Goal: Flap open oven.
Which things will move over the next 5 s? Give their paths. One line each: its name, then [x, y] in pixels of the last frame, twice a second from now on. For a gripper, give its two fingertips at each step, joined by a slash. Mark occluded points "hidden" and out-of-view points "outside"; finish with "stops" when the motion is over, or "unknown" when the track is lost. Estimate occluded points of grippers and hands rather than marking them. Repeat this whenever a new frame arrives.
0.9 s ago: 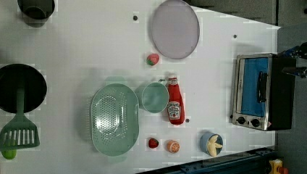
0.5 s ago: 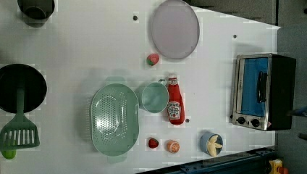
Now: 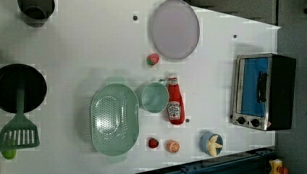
blue oven door with black handle: [254, 87] [254, 87] [254, 87] [254, 87] [254, 87] [254, 87] [253, 87] [246, 86] [236, 86] [228, 85] [228, 85]
robot gripper: outside [287, 114]/[289, 118] [281, 95]/[282, 97] [274, 91]/[274, 94] [266, 91]/[266, 94] [261, 91]/[261, 94] [259, 90]/[259, 92] [245, 88]/[245, 90] [227, 86]/[227, 88] [216, 87]/[216, 89] [216, 81]/[216, 83]

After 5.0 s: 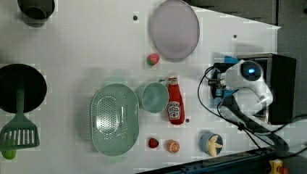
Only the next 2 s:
robot gripper: [214, 82]/[214, 85] [234, 68]/[235, 70] outside [300, 79]/[301, 82] [280, 79]/[281, 83]

